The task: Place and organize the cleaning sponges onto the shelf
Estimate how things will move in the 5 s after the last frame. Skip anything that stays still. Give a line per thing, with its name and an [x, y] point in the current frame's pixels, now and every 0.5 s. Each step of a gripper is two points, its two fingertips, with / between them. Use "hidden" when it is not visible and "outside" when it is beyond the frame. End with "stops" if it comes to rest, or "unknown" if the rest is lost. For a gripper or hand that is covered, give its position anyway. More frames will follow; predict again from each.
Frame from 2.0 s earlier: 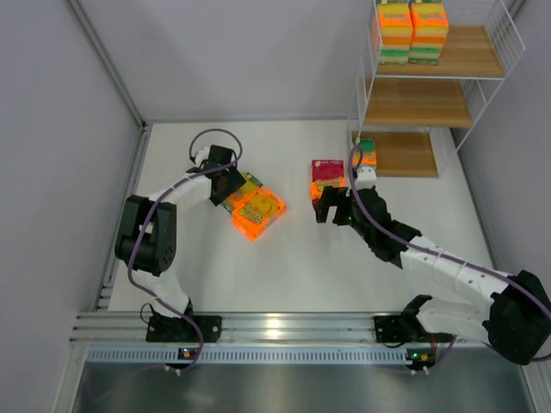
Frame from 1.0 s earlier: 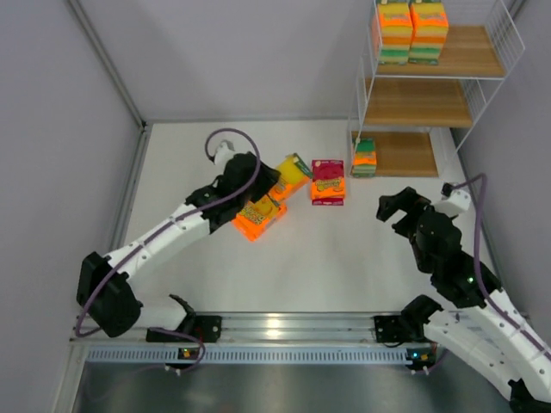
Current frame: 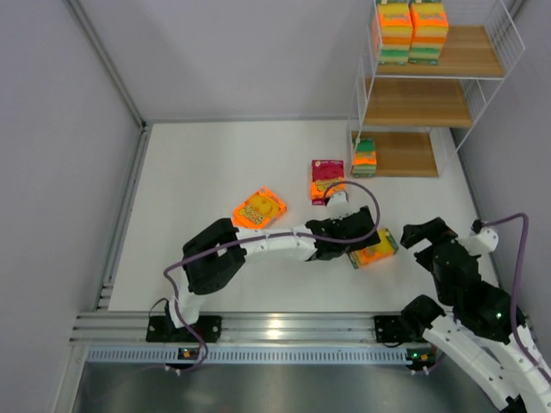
yellow and orange sponge pack: [373, 249] [369, 249] [369, 248] [370, 247] [373, 243] [385, 204] [401, 183] [398, 173] [396, 170] stops
robot's left gripper: [348, 242]/[376, 233] [270, 187]/[296, 178] [248, 201]/[274, 195] [243, 203]/[269, 198] [239, 205]/[266, 200] [236, 204]/[263, 200] stops
robot's right gripper: [406, 225]/[430, 244] [369, 237]/[391, 258] [354, 229]/[374, 253] [351, 235]/[372, 258] [359, 243]/[376, 259] [371, 204]/[394, 209] [395, 192]/[416, 192] [388, 180]/[408, 179] [386, 168]/[410, 167] [388, 170]/[413, 170] [390, 173]/[409, 172]

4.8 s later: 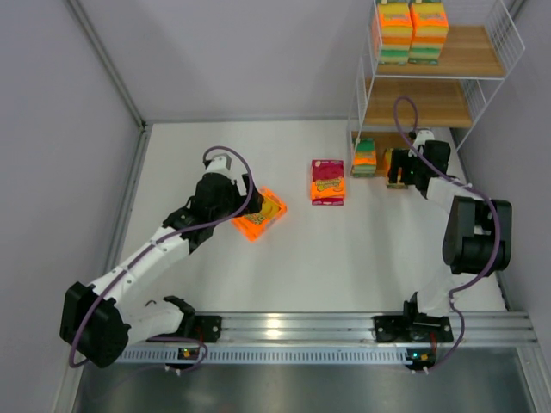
yellow and orange sponge pack: [397, 169] [393, 166] [393, 166] [393, 166] [393, 166] [393, 164] [389, 159] stops
robot's left gripper: [235, 202]/[262, 198] [234, 202]/[262, 198] [234, 201]/[261, 197] [233, 202]/[261, 198] [232, 202]/[259, 198] [231, 203]/[258, 199] [230, 203]/[257, 199] [228, 202]/[255, 198] [226, 199]/[254, 197] [229, 202]/[247, 199] [236, 202]/[248, 200]
robot's right gripper: [389, 173]/[410, 173] [390, 170]/[406, 170] [383, 170]/[408, 170] [396, 173]/[404, 176] [399, 191]/[400, 193] [408, 173]/[408, 174] [397, 169]/[398, 170] [390, 171]/[391, 173] [370, 175]/[387, 186] [316, 229]/[336, 234] [317, 224]/[337, 229]

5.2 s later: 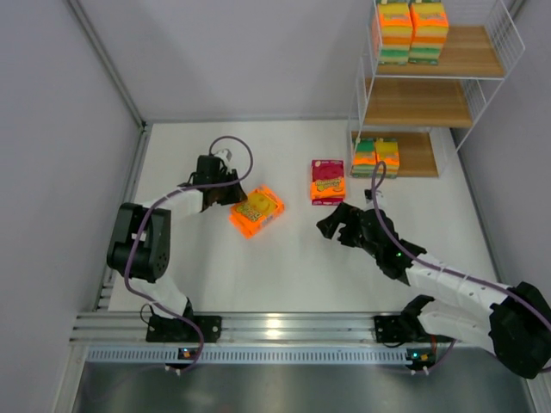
orange Scrub Daddy box: [257, 211] [282, 219] [295, 226] [301, 225] [299, 214] [304, 221] [311, 214] [317, 210] [340, 191] [387, 151] [395, 129]
robot's left gripper: [242, 199]/[247, 198] [274, 215]/[274, 215] [285, 225]/[285, 225] [283, 224]/[283, 224] [281, 212]/[281, 212] [287, 216]/[287, 216] [293, 209]/[293, 209] [295, 208]/[295, 208] [266, 192]/[291, 187] [241, 188]/[265, 180] [241, 188]/[265, 181]
robot's right gripper: [319, 223]/[339, 229] [329, 216]/[352, 225] [348, 219]/[371, 229] [357, 191]/[385, 199] [340, 206]/[366, 210] [322, 215]/[341, 221] [316, 220]/[334, 225] [324, 218]/[329, 220] [352, 197]/[358, 200] [406, 150]/[411, 153] [411, 127]/[415, 130]

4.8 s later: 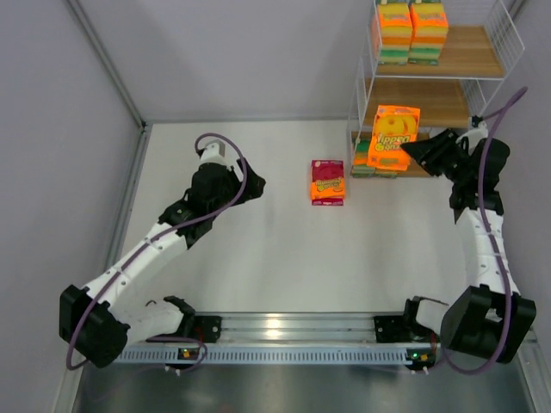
orange Scrub Daddy box: [393, 138] [397, 117] [400, 104] [393, 104] [387, 109] [387, 113] [387, 114] [387, 114] [387, 114] [387, 110] [386, 107]
robot's left gripper: [240, 188]/[264, 181] [241, 190]/[265, 183] [242, 190]/[266, 183] [243, 189]/[267, 182] [250, 187]/[274, 182] [257, 188]/[280, 185] [296, 132]/[317, 136] [344, 88]/[365, 99] [347, 87]/[368, 98] [337, 111]/[358, 120] [332, 109]/[353, 119]
robot's right gripper: [405, 144]/[409, 148] [410, 121]/[414, 125] [413, 106]/[416, 110] [405, 102]/[411, 109] [401, 104]/[413, 118] [405, 118]/[415, 128] [400, 116]/[411, 127] [403, 115]/[415, 126] [408, 124]/[418, 134] [391, 125]/[400, 133] [394, 119]/[402, 124]

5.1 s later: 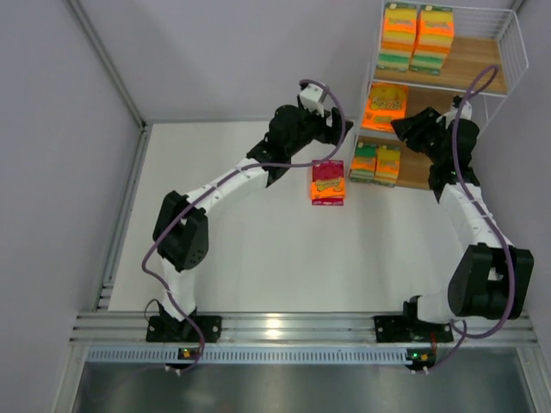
magenta and orange sponge box: [328, 182] [328, 182] [328, 182] [328, 182] [328, 182] [327, 182] [327, 182] [314, 202] [312, 228] [320, 223] [341, 207]
robot's left gripper: [331, 112]/[352, 122] [320, 127]/[343, 135] [275, 164]/[297, 161] [285, 193]/[303, 189] [294, 182]/[310, 178] [304, 179]/[317, 177] [313, 176]/[313, 176] [297, 195]/[297, 195] [295, 220]/[295, 220] [299, 219]/[299, 219] [296, 220]/[307, 218]
robot's right gripper: [393, 121]/[400, 126] [391, 124]/[404, 131] [369, 188]/[390, 193] [346, 221]/[365, 228] [347, 220]/[366, 228] [347, 221]/[367, 229] [350, 221]/[370, 230] [345, 225]/[365, 234] [326, 225]/[342, 234] [321, 221]/[332, 230] [328, 220]/[334, 224]

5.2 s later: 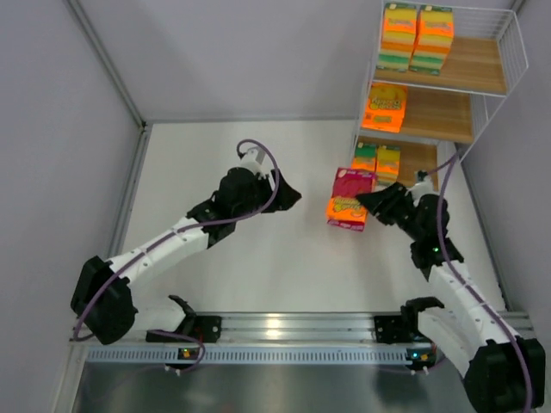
magenta and orange sponge box: [351, 199] [396, 168] [426, 147] [433, 139] [436, 132] [431, 125] [427, 121] [427, 120] stops
robot's left gripper: [282, 196]/[300, 194] [272, 191]/[290, 189] [273, 193]/[291, 193] [279, 183]/[297, 185] [282, 184]/[300, 187] [284, 183]/[301, 186] [284, 183]/[301, 187] [365, 165]/[374, 172] [395, 137]/[405, 144] [400, 129]/[412, 136] [403, 125]/[415, 129]
robot's right gripper: [359, 195]/[364, 199] [403, 165]/[408, 170] [433, 145]/[439, 149] [440, 136]/[445, 142] [443, 130]/[448, 136] [436, 122]/[442, 128] [434, 118]/[439, 124] [433, 117]/[439, 124] [432, 114]/[437, 122] [433, 110]/[438, 119] [429, 106]/[440, 125]

